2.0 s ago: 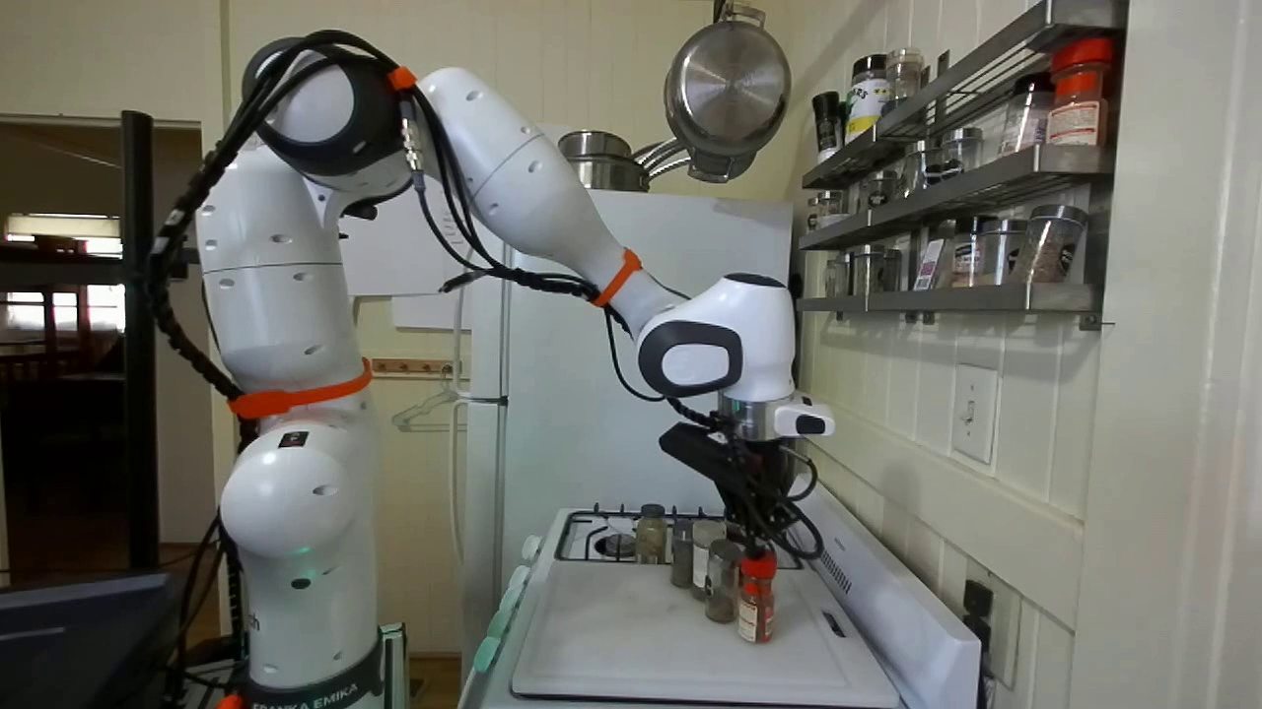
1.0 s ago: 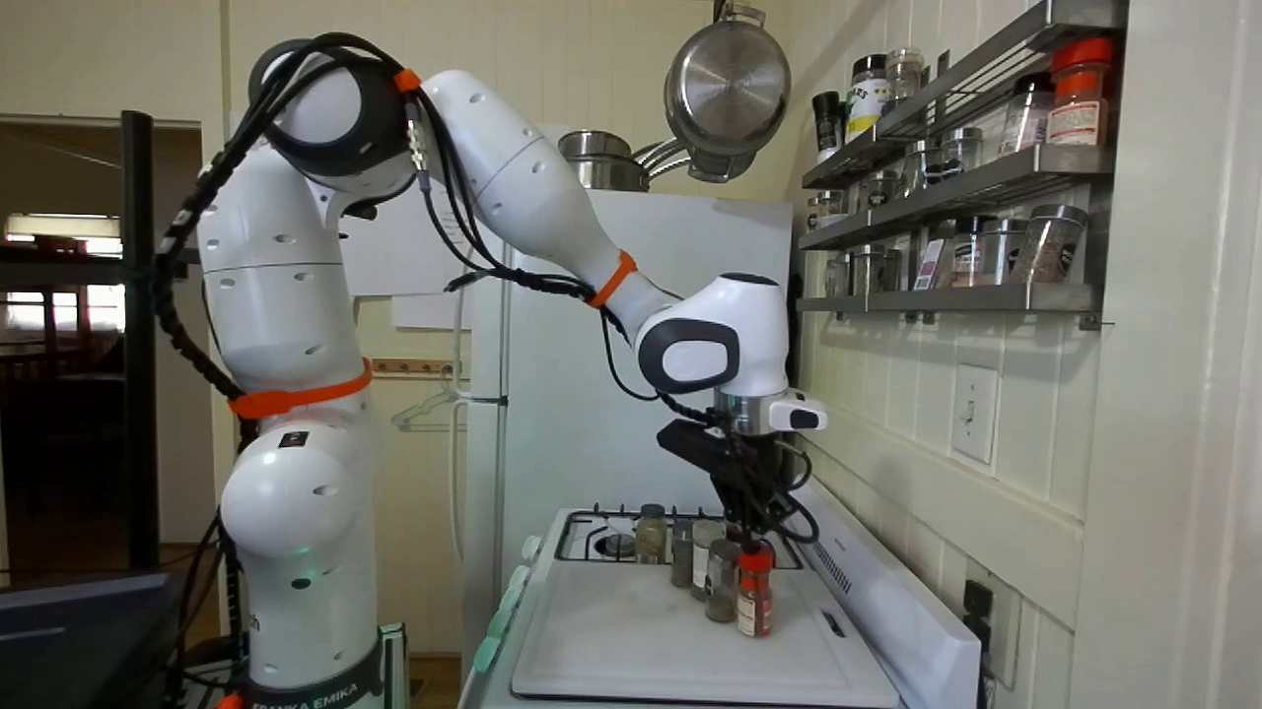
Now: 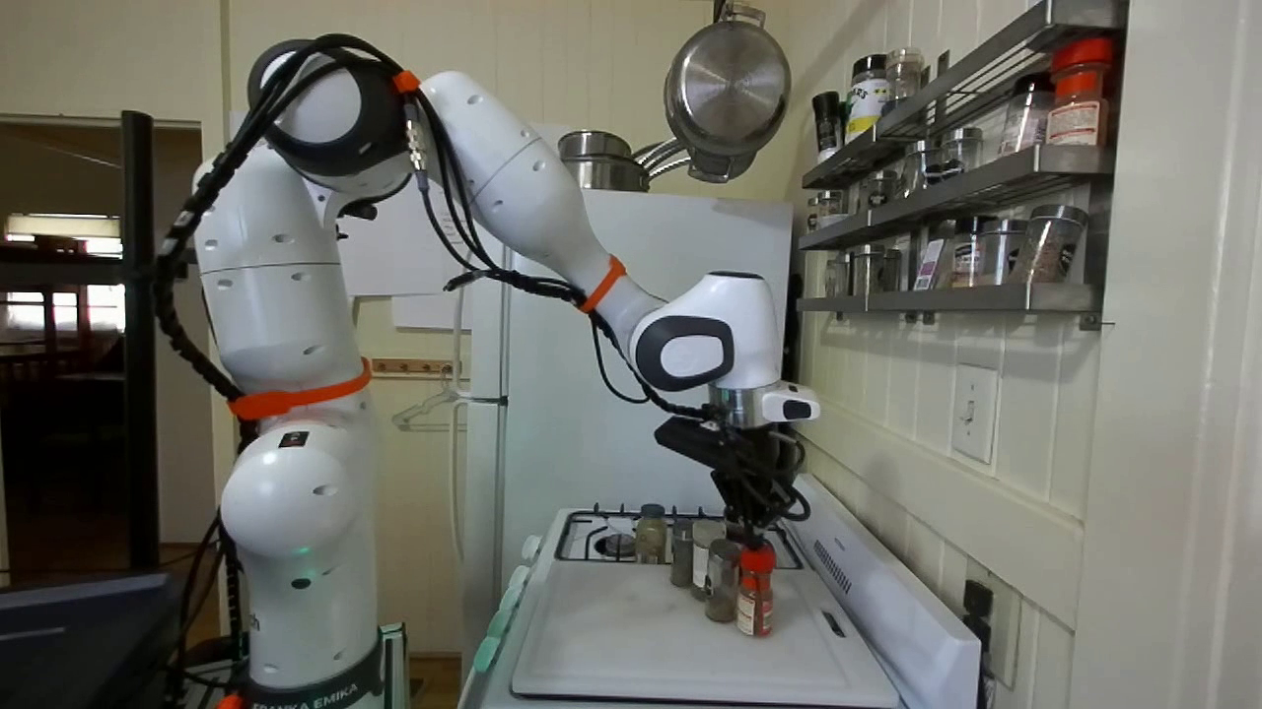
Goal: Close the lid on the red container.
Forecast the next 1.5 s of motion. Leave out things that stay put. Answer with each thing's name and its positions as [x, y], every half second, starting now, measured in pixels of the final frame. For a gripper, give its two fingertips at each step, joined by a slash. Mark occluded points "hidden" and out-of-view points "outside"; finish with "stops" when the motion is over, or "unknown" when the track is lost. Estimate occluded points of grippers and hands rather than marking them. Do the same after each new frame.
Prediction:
gripper: [755, 547]/[754, 547] [758, 529]/[754, 527] [768, 509]/[736, 497] [768, 495]/[721, 478]

